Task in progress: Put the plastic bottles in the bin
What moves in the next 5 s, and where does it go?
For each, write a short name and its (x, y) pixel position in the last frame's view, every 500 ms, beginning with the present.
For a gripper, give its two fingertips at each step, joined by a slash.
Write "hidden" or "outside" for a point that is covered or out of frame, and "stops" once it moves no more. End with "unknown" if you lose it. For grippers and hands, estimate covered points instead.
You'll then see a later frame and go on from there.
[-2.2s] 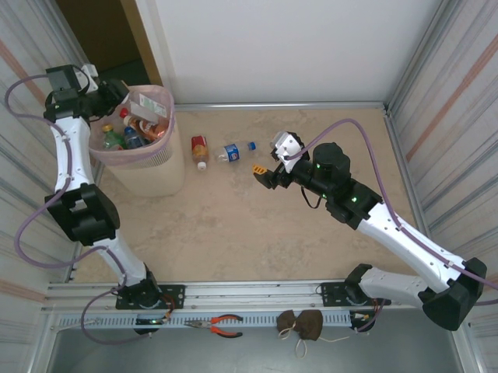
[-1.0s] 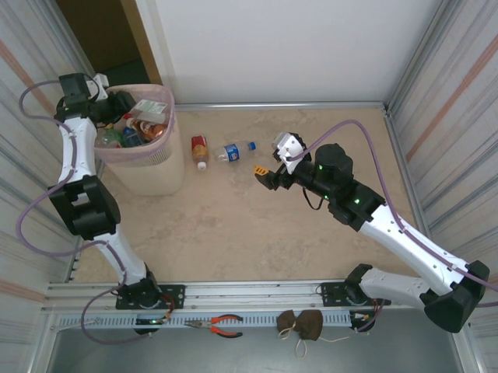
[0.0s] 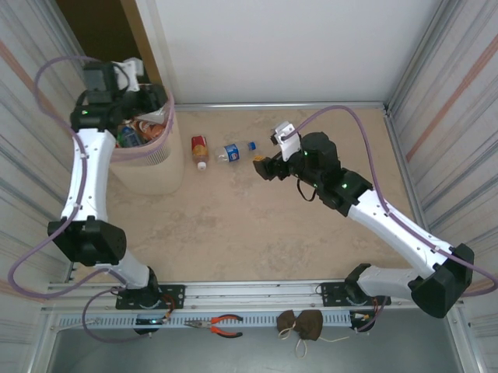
amber bottle with red label: (199, 152) (199, 152) hidden hidden hidden hidden hidden hidden (194, 92) hidden hidden
robot's left gripper: (156, 96)/(166, 94) (204, 118)/(216, 120) (207, 155)/(219, 158) (200, 163)/(211, 165) (196, 165)/(208, 167) (199, 165)/(207, 165) (198, 163)/(205, 163) (204, 142)/(212, 143) (179, 109)/(188, 109) (123, 114)/(129, 107) (131, 121)/(134, 113)
robot's right gripper: (257, 156)/(278, 140) (269, 147)/(292, 135) (272, 149)/(294, 137) (273, 150)/(296, 138) (274, 150)/(297, 138) (274, 150)/(297, 138) (276, 150)/(299, 138) (279, 149)/(302, 137) (281, 148)/(304, 136) (276, 149)/(298, 137) (273, 152)/(295, 140)

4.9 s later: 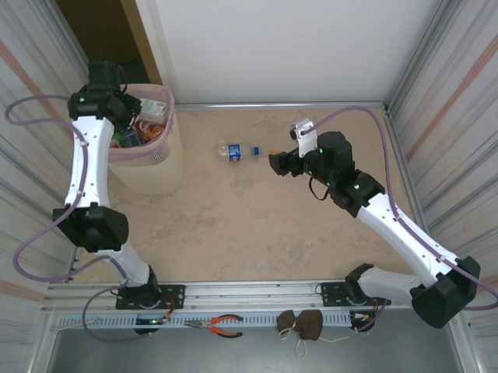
robot's left gripper: (130, 120)/(134, 112) (132, 125)/(138, 107) (120, 102)/(127, 88) (120, 105)/(125, 97) (115, 106)/(121, 96) (137, 94)/(146, 88) (215, 103)/(225, 110) (246, 129)/(253, 139) (254, 145)/(260, 158) (257, 140)/(262, 154) (257, 149)/(259, 157)
robot's right gripper: (272, 151)/(294, 139) (275, 152)/(297, 141) (274, 153)/(296, 141) (274, 153)/(296, 141) (273, 154)/(295, 142) (272, 152)/(294, 142) (285, 148)/(308, 143) (298, 149)/(322, 144) (307, 152)/(332, 148) stops

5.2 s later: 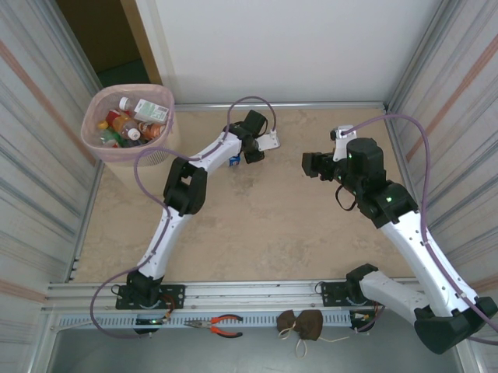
clear Pepsi bottle with blue cap: (237, 156) (235, 148) (203, 136) (168, 123) (138, 114) (142, 126) (145, 129) (149, 129) stops
robot's left gripper: (257, 150)/(259, 156) (258, 137)/(260, 144) (256, 110)/(260, 117) (208, 76)/(215, 81) (135, 63)/(144, 65) (148, 93)/(155, 93) (163, 103)/(169, 102) (153, 98)/(168, 97) (140, 122)/(157, 122) (131, 182)/(159, 176) (136, 198)/(163, 192)
robot's right gripper: (308, 154)/(333, 150) (309, 153)/(334, 150) (308, 153)/(333, 150) (304, 152)/(328, 148) (300, 153)/(324, 149) (299, 153)/(323, 149) (299, 153)/(322, 150) (299, 153)/(322, 150) (303, 153)/(327, 150) (322, 168)/(353, 168) (344, 187)/(373, 192)

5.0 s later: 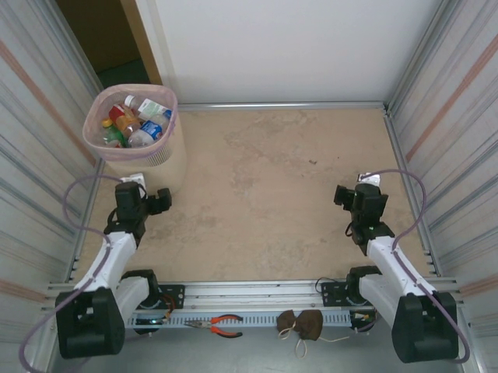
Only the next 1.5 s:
clear bottle with white label: (149, 110) (148, 104) (148, 99) (148, 96)
amber bottle with red label: (124, 121) (127, 117) (129, 113) (131, 111)
clear Pepsi bottle with blue cap: (151, 130) (155, 123) (158, 115) (160, 111)
cream bin with pink liner: (138, 138) (140, 133) (143, 128) (144, 124)
robot's left gripper: (137, 198)/(164, 192) (150, 182)/(175, 182) (157, 177)/(181, 180) (161, 174)/(185, 178)
robot's right gripper: (345, 187)/(373, 193) (338, 180)/(364, 184) (331, 175)/(357, 178) (332, 173)/(357, 176)

